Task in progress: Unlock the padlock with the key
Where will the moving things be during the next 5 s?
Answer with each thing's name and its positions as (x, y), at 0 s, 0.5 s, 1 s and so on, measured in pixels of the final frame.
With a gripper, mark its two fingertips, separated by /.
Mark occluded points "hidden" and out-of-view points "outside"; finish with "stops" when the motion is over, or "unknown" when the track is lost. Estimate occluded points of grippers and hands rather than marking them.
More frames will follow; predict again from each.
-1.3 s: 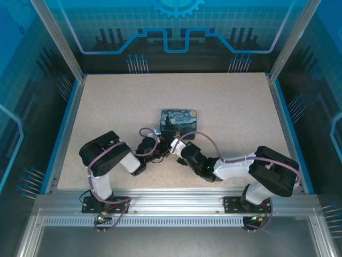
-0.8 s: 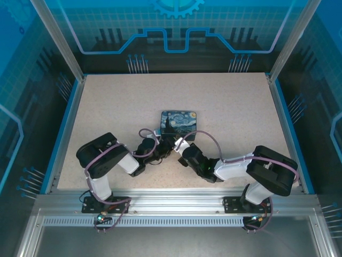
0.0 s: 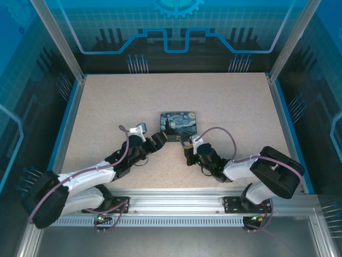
small silver key: hidden hidden (187, 151) (184, 152) (184, 152) hidden (177, 151) stops
robot's left gripper: (157, 139)/(165, 135) (148, 141)/(158, 137) (143, 137)/(154, 133) (146, 132)/(158, 128) (155, 133)/(166, 129) (157, 135)/(167, 132) stops
robot's right gripper: (185, 149)/(185, 148) (188, 149)/(188, 149) (189, 152)/(190, 152) (190, 148)/(199, 147) (182, 146)/(191, 144) (175, 145)/(184, 144) (174, 144)/(180, 143) (177, 144)/(181, 143) (179, 145)/(181, 144) stops

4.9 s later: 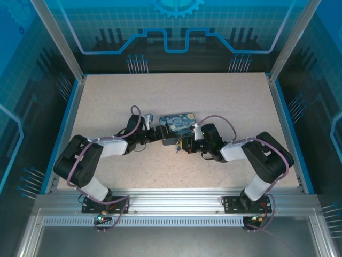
Starry Night tin box: (178, 128) (176, 128) (175, 128) (173, 128) (172, 128) stops
small blue padlock: (179, 147) (182, 145) (185, 141) (188, 144) (190, 155) (192, 165) (188, 161) stops
small silver key: (177, 152) (181, 150) (184, 146) (187, 148) (190, 160) (193, 171) (190, 166) stops
robot's left gripper: (157, 135)/(167, 132) (156, 137)/(166, 134) (156, 138)/(165, 135) (151, 137)/(161, 133) (143, 129)/(154, 125) (131, 129)/(144, 126) (128, 131)/(142, 129) (118, 131)/(134, 128) (103, 135)/(122, 130) (106, 131)/(125, 130) (110, 125)/(128, 124)
robot's right gripper: (181, 144)/(181, 144) (184, 143)/(184, 143) (185, 139)/(185, 139) (193, 139)/(193, 139) (200, 154)/(200, 154) (192, 162)/(192, 162) (185, 157)/(190, 156) (202, 139)/(212, 136) (222, 136)/(241, 134) (228, 133)/(246, 134) (223, 125)/(241, 123)

